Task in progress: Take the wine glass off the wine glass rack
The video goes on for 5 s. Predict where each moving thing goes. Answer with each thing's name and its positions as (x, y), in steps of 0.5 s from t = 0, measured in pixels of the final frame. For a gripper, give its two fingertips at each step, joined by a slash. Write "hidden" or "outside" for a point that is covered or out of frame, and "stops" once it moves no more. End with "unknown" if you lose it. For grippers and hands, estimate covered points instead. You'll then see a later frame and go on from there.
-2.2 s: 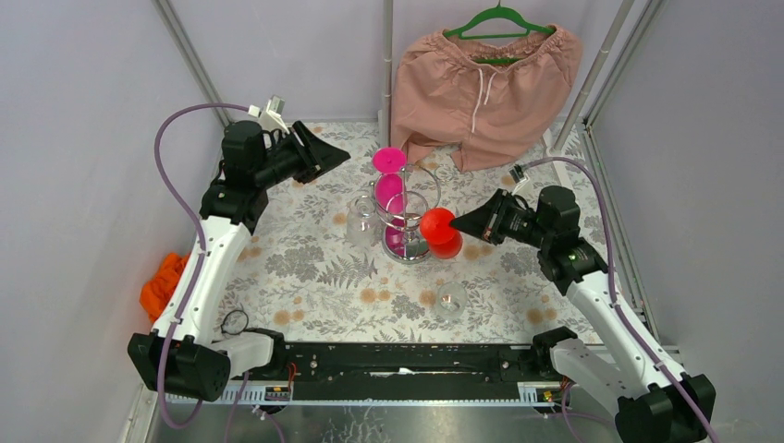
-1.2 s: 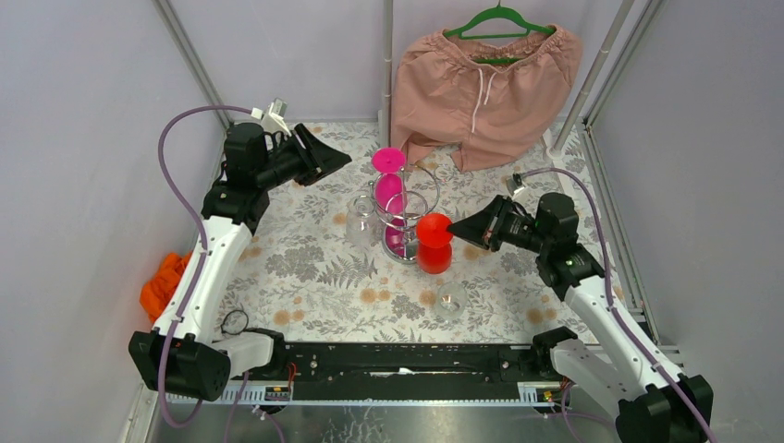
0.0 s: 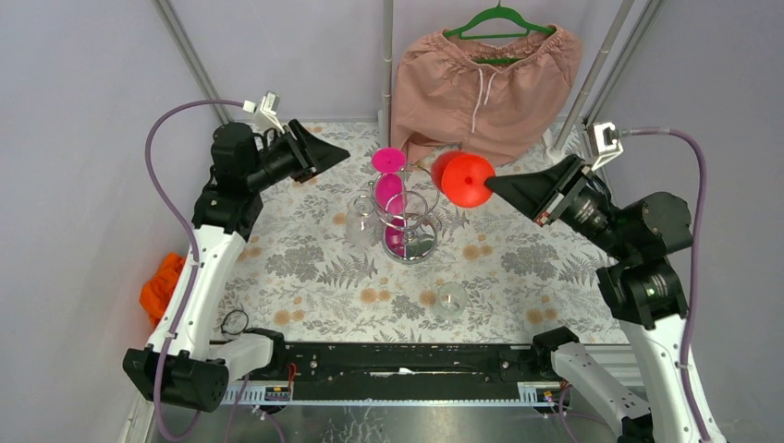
red wine glass: (463, 179) (438, 150) (425, 148) (410, 159) (393, 163) (372, 169) (363, 167) (341, 159) (333, 156) (379, 156) (436, 176)
robot's left gripper: (342, 155)/(349, 151) (362, 144)/(360, 145) (360, 150)/(355, 154) (362, 149)/(357, 152) (362, 156)/(357, 159) (359, 180)/(357, 183) (358, 180)/(358, 180) (339, 158)/(339, 158) (335, 165)/(335, 165) (370, 141)/(370, 141) (434, 171)/(434, 171)
robot's right gripper: (486, 176)/(486, 176) (479, 151)/(479, 151) (476, 148)/(476, 148) (461, 158)/(461, 158) (446, 160)/(446, 160) (438, 162)/(438, 162) (436, 158)/(429, 160) (440, 183)/(426, 184) (483, 178)/(493, 176) (486, 185)/(503, 188) (522, 185)/(542, 188)

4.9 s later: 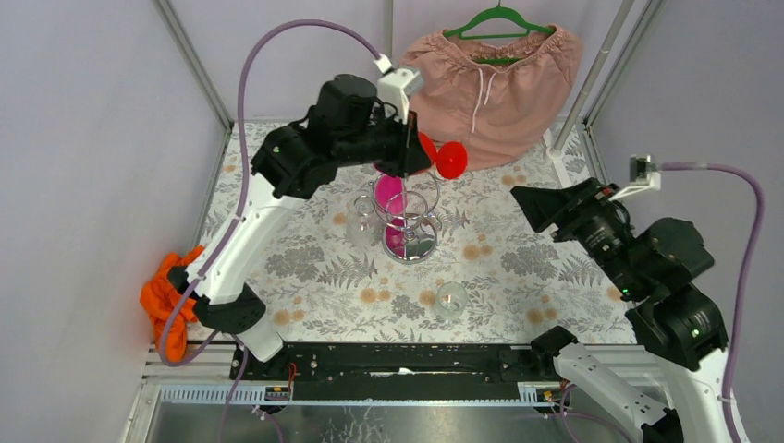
red wine glass: (430, 154) (437, 217) (408, 249) (391, 270) (391, 289) (391, 302) stops
robot's left gripper: (428, 160)/(428, 160) (442, 237)/(442, 237) (407, 258)/(407, 258) (395, 280)/(395, 280) (394, 309)/(394, 309) (405, 314)/(405, 314) stops
robot's right gripper: (513, 185)/(532, 189) (530, 187)/(552, 191) (532, 187)/(554, 192) (526, 189)/(549, 194) (526, 190)/(548, 195) (527, 194)/(549, 198) (528, 199)/(551, 203) stops

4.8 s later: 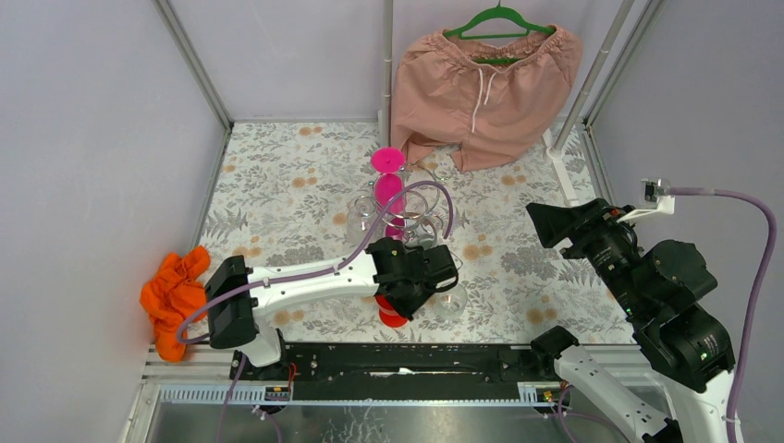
robot's left gripper: (405, 312)/(405, 312) (405, 312)/(405, 313) (400, 307)/(407, 313) (404, 294)/(412, 301) (416, 241)/(426, 246) (365, 137)/(373, 135) (350, 121)/(354, 116) (356, 140)/(359, 135) (373, 149)/(376, 145) (379, 150)/(380, 148) (380, 151)/(380, 151)
robot's right gripper: (529, 202)/(552, 206) (529, 202)/(552, 206) (528, 202)/(551, 206) (525, 201)/(548, 206) (512, 197)/(534, 201) (497, 191)/(519, 194) (493, 190)/(516, 194) (487, 190)/(511, 194) (485, 190)/(508, 194) (488, 189)/(512, 193) (490, 188)/(515, 193)

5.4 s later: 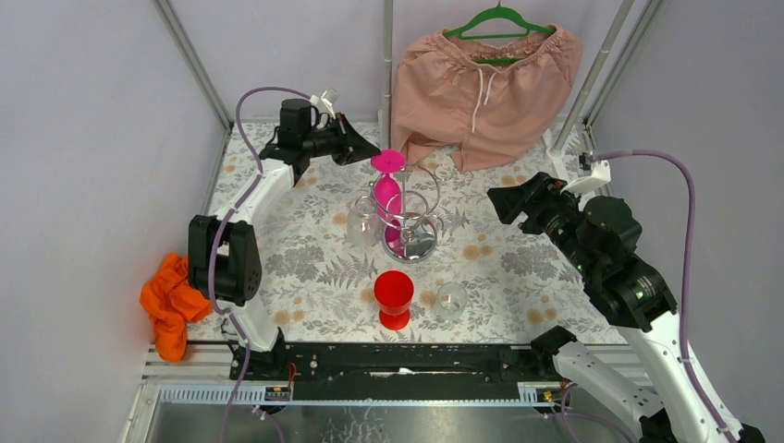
pink wine glass: (387, 181) (381, 180) (381, 178) (382, 176) (383, 173) (383, 169) (379, 159) (380, 132) (382, 105) (388, 92) (410, 103)
robot's left gripper: (379, 151)/(379, 151) (375, 152)/(375, 152) (373, 147)/(373, 147) (370, 145)/(370, 145) (369, 139)/(369, 139) (368, 136)/(368, 136) (363, 126)/(363, 126) (363, 102)/(363, 102) (359, 74)/(359, 74) (358, 50)/(358, 50) (360, 66)/(360, 66)
robot's right gripper: (489, 189)/(514, 194) (485, 190)/(509, 195) (482, 189)/(507, 195) (482, 189)/(506, 194) (483, 189)/(507, 194) (481, 188)/(506, 194) (478, 186)/(502, 192) (476, 185)/(500, 190) (468, 184)/(492, 189) (469, 183)/(493, 189) (485, 155)/(504, 161)

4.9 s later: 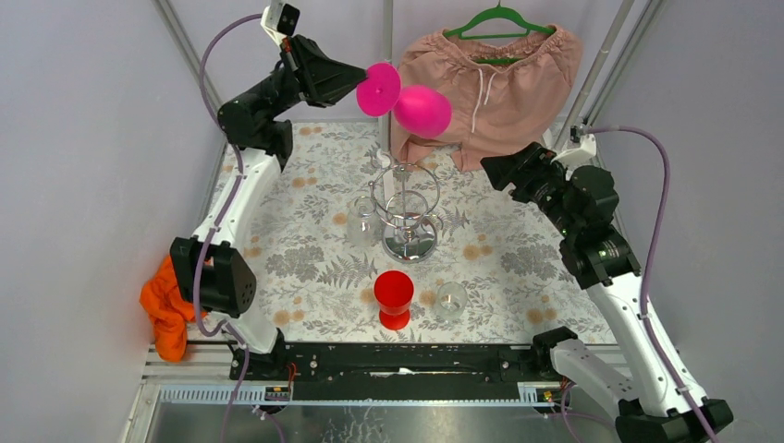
pink wine glass: (407, 103) (429, 105) (434, 108) (451, 118) (459, 119) (467, 120) (475, 121) (489, 124) (504, 126) (530, 158) (558, 206)
robot's left gripper: (360, 64)/(360, 64) (371, 72)/(371, 72) (379, 75)/(379, 75) (402, 82)/(402, 82) (409, 82)/(409, 82) (416, 82)/(416, 82) (425, 87)/(419, 84) (427, 91)/(418, 87) (404, 93)/(409, 88) (358, 128)/(370, 123) (341, 143)/(355, 138)
robot's right gripper: (484, 159)/(504, 167) (490, 145)/(497, 147) (494, 136)/(485, 137) (501, 122)/(487, 120) (500, 122)/(486, 122) (492, 121)/(487, 121) (493, 117)/(493, 117) (493, 119)/(493, 119) (505, 127)/(505, 127) (523, 158)/(523, 158) (550, 201)/(550, 201)

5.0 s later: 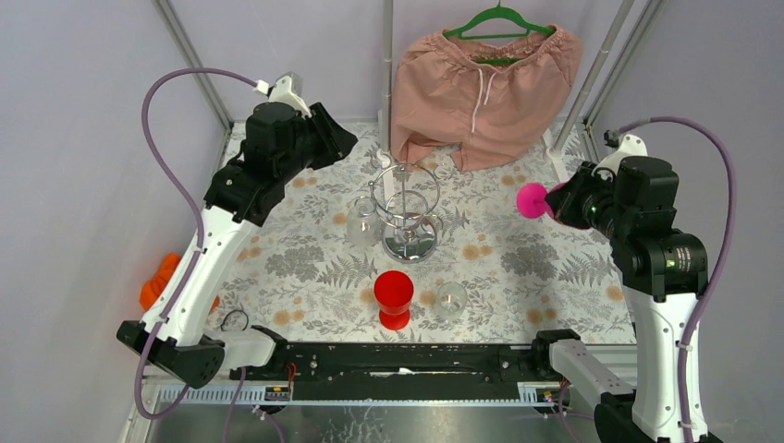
pink wine glass: (557, 202) (563, 244) (559, 258) (533, 222) (491, 158) (397, 161) (344, 216) (326, 267) (327, 287) (331, 290) (332, 294)
robot's left gripper: (342, 142)/(355, 137) (337, 151)/(351, 146) (335, 151)/(350, 146) (327, 144)/(343, 138) (298, 97)/(315, 88) (251, 77)/(269, 64) (211, 102)/(225, 87) (207, 125)/(220, 110) (214, 146)/(228, 132) stops
robot's right gripper: (549, 197)/(549, 197) (550, 237)/(550, 237) (544, 254)/(544, 254) (533, 203)/(533, 203) (502, 148)/(502, 148) (391, 162)/(391, 162) (335, 224)/(335, 224) (318, 275)/(318, 275) (320, 296)/(320, 296) (323, 301)/(323, 301) (323, 306)/(323, 306)

